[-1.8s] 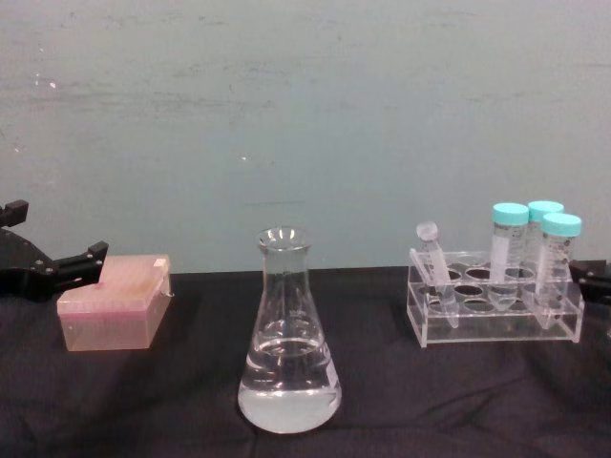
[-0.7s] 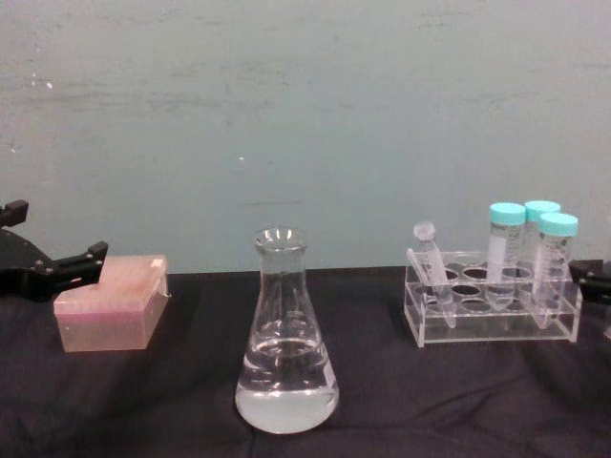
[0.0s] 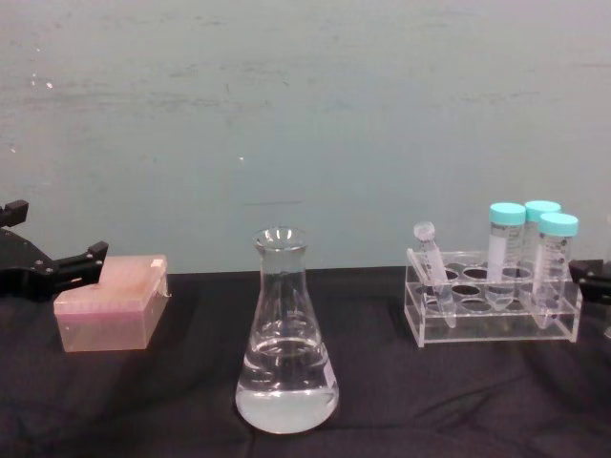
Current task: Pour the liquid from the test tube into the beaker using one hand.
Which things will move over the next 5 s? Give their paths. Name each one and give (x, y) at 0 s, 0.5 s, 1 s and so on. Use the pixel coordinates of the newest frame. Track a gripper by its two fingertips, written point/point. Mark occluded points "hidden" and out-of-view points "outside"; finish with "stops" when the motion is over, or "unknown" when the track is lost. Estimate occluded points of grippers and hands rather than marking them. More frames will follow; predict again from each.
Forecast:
right black gripper: (573, 267)/(609, 223) (539, 268)/(607, 223) (461, 249)/(523, 202) (432, 250)/(492, 205) (404, 251)/(461, 208) (395, 260)/(451, 220) (394, 268)/(448, 230) (398, 267)/(444, 235) (406, 260)/(441, 238) (412, 257)/(443, 240) (419, 254)/(445, 242)

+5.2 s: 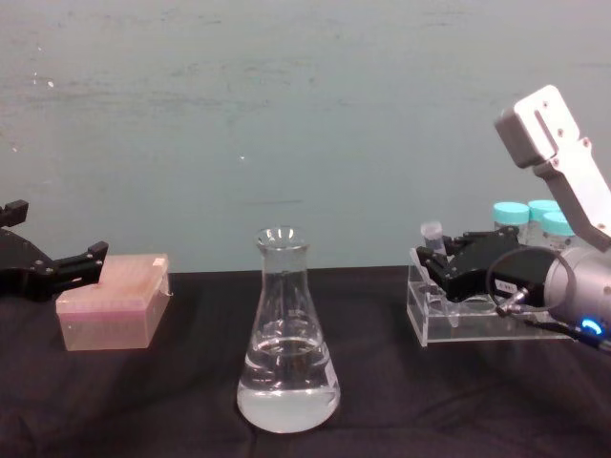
small clear test tube: (442, 273) (429, 242) (423, 206) (404, 183) (377, 187) (363, 189) (357, 191) (352, 192) (346, 192) (339, 190) (334, 189)
right black gripper: (421, 253)/(446, 242) (408, 220)/(434, 210) (403, 184)/(430, 173) (379, 164)/(405, 149) (342, 175)/(363, 152) (324, 185)/(338, 156) (318, 194)/(326, 164) (313, 201)/(318, 170) (309, 204)/(312, 174) (305, 210)/(305, 179) (304, 212)/(301, 181)

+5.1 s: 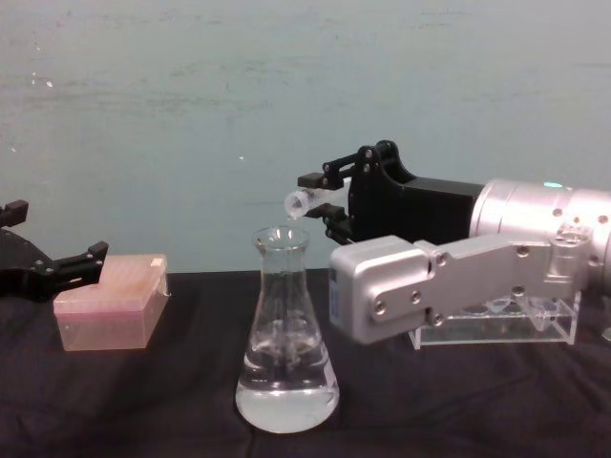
small clear test tube: (333, 189) (328, 188) (327, 185) (327, 180) (339, 167) (372, 153) (413, 172) (447, 192) (452, 209) (451, 221) (448, 239)
right black gripper: (304, 212)/(300, 181) (303, 213)/(295, 183) (304, 211)/(294, 181) (305, 210)/(293, 180) (310, 185)/(306, 156) (334, 148)/(348, 122) (386, 155)/(409, 140) (430, 166)/(460, 159) (435, 185)/(465, 178) (434, 197)/(463, 190) (432, 215)/(460, 208)

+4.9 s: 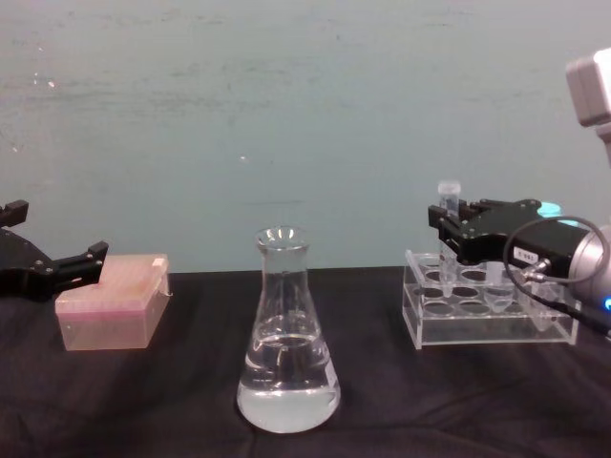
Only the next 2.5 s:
small clear test tube: (449, 238) (446, 246) (444, 251) (440, 260) (436, 269) (434, 274)
right black gripper: (432, 214)/(460, 207) (430, 222)/(457, 216) (427, 226)/(457, 218) (419, 230)/(462, 214) (411, 233)/(466, 210) (407, 235)/(468, 208)

